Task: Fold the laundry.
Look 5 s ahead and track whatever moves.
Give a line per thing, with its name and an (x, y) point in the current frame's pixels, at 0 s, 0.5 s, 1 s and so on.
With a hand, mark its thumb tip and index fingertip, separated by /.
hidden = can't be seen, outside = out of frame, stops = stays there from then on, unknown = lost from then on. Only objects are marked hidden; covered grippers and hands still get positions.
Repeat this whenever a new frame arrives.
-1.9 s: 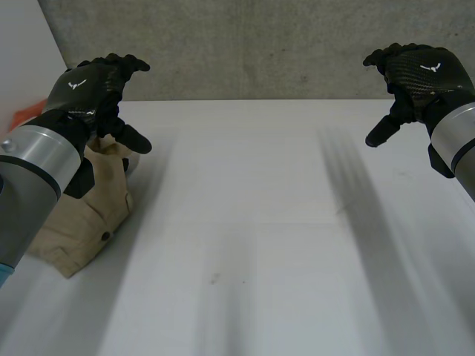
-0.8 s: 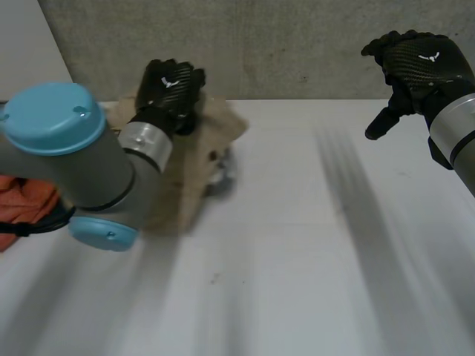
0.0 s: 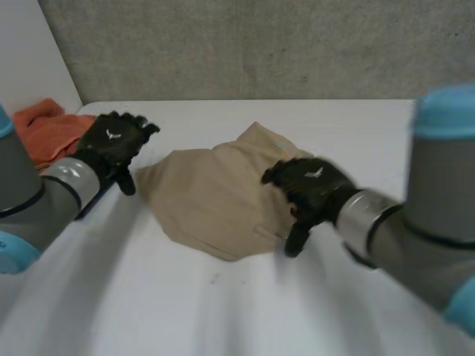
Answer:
tan shorts: (232, 193) (236, 191) (253, 172) (285, 226) (281, 224) (281, 211) (281, 199) (264, 74) (238, 181) (239, 190) (239, 193)
left robot hand: (130, 192)/(157, 129) (154, 206)/(174, 171) (164, 142)/(172, 120) (200, 181)/(206, 156) (198, 175)/(203, 153) (195, 167)/(200, 144) (193, 158)/(197, 135) outside (191, 237)/(205, 182) (185, 266)/(200, 212) (183, 272)/(195, 235)
right robot hand: (290, 252)/(263, 179) (262, 258)/(243, 204) (314, 138)/(299, 105) (329, 177)/(313, 125) (326, 230)/(318, 173) (331, 199)/(316, 155) (335, 169)/(314, 136) outside (314, 206)/(296, 178) (326, 218)/(312, 194) (332, 222)/(320, 201)

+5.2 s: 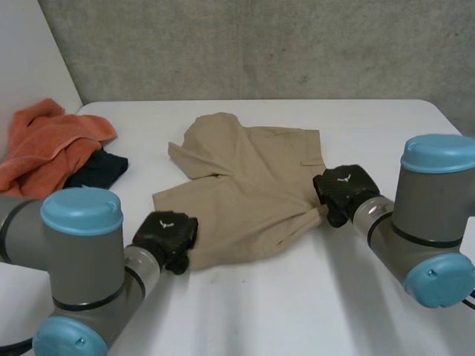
tan shorts: (239, 193) (251, 184) (260, 191) (269, 215) (286, 241) (289, 220) (289, 208) (283, 208) (307, 217) (288, 215) (280, 222)
left robot hand: (183, 268)/(193, 241) (153, 171)/(163, 141) (189, 150)/(200, 117) (161, 260)/(189, 212) (157, 303)/(199, 245) (197, 207)/(224, 150) (214, 166)/(232, 105) (198, 205)/(213, 135) (191, 211)/(206, 139) (209, 193)/(225, 120) (243, 197)/(259, 131)
right robot hand: (333, 222)/(321, 201) (373, 154)/(349, 126) (347, 174)/(330, 148) (383, 258)/(349, 226) (412, 273)/(371, 239) (379, 205)/(357, 172) (361, 186)/(351, 153) (365, 239)/(360, 209) (399, 206)/(385, 179) (303, 206)/(280, 160) (319, 209)/(303, 150)

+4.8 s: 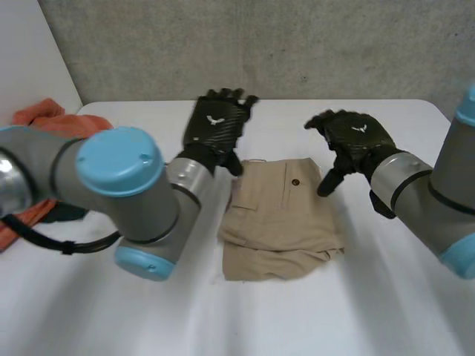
tan shorts: (280, 221) (281, 225) (281, 225) (281, 225) (283, 224) (286, 223) (287, 222) (288, 211) (353, 161) (429, 149) (445, 152)
left robot hand: (238, 172)/(255, 99) (251, 234)/(266, 179) (239, 184)/(277, 113) (241, 201)/(284, 125) (241, 206)/(283, 130) (240, 211)/(283, 135) (238, 212)/(279, 134) (236, 212)/(276, 134) (236, 210)/(276, 129) (238, 207)/(277, 125) (240, 202)/(277, 119)
right robot hand: (321, 192)/(307, 126) (315, 235)/(298, 185) (337, 221)/(333, 157) (313, 258)/(310, 204) (326, 253)/(320, 200) (339, 248)/(330, 195) (334, 250)/(324, 196) (329, 223)/(324, 190) (392, 161)/(391, 139) outside outside

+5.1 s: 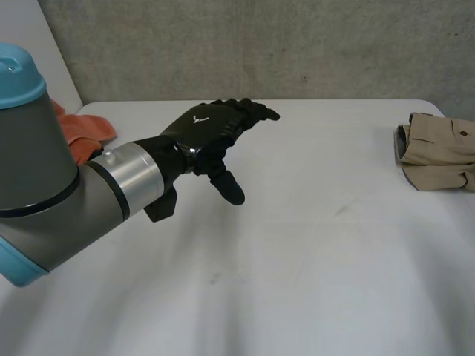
orange towel: (45, 163) (45, 163) (48, 164) (174, 194) (258, 214) (258, 214) (265, 211) (270, 188) (260, 138) (255, 133) (252, 158)
left robot hand: (240, 201)/(277, 117) (132, 148)/(145, 79) (93, 145)/(104, 101) (181, 191)/(199, 135) (213, 240)/(239, 172) (185, 255)/(217, 194) (192, 244)/(220, 187) (187, 198)/(208, 149) (155, 98)/(165, 68) (146, 94)/(152, 68) (151, 155)/(157, 123)
right robot hand: outside (287, 214)/(255, 156) (304, 240)/(273, 180) (336, 229)/(311, 169) (350, 221)/(316, 165) (334, 217)/(300, 178) (326, 182)/(307, 162) (346, 131)/(333, 113) (368, 89)/(355, 64) (374, 113)/(362, 82) (370, 179)/(360, 144)

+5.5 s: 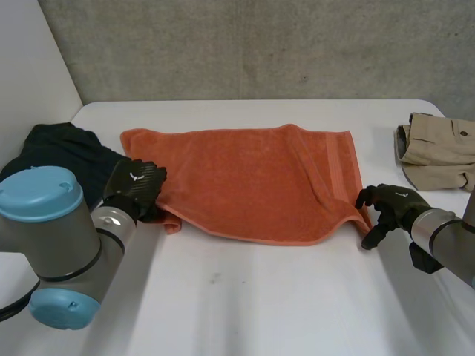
orange towel: (250, 182) (249, 182) (250, 181) (251, 181) (256, 160) (264, 125) (267, 115) (261, 142) (256, 169) (254, 181) (254, 181)
left robot hand: (156, 216)/(163, 178) (143, 233)/(145, 180) (145, 253)/(149, 203) (161, 247)/(165, 215) (157, 181)/(159, 158) (137, 87)/(140, 66) (125, 62)/(129, 39) (125, 139)/(130, 109) (125, 217)/(130, 178) (132, 248)/(136, 214) (138, 229)/(142, 207)
right robot hand: (366, 245)/(358, 205) (392, 213)/(386, 192) (407, 194)/(401, 180) (409, 194)/(403, 180) (409, 150)/(403, 135) (411, 72)/(404, 55) (412, 50)/(404, 31) (411, 112)/(401, 91) (409, 173)/(398, 151) (407, 202)/(395, 179) (406, 207)/(394, 184)

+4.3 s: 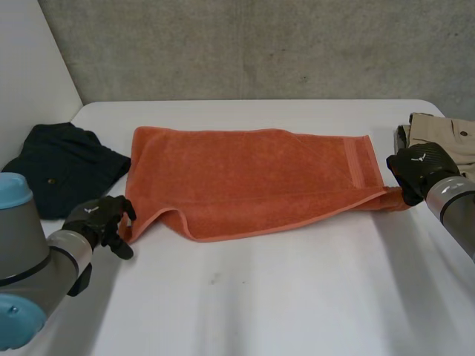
orange towel: (254, 180) (254, 181) (256, 182) (264, 186) (273, 190) (277, 194) (275, 197) (294, 202) (301, 209) (260, 208) (260, 208)
left robot hand: (129, 255)/(134, 217) (135, 237)/(139, 210) (141, 217)/(145, 198) (143, 193)/(149, 170) (146, 169)/(153, 142) (145, 167)/(154, 127) (141, 199)/(152, 133) (138, 199)/(148, 133) (130, 196)/(139, 127) (131, 191)/(142, 121) (180, 190)/(197, 119)
right robot hand: (407, 200)/(396, 177) (407, 205)/(395, 182) (406, 205)/(394, 182) (404, 186)/(391, 162) (402, 167)/(389, 142) (405, 179)/(390, 148) (416, 239)/(398, 193) (418, 220)/(410, 203) outside (229, 224)/(184, 179) (343, 235)/(327, 202)

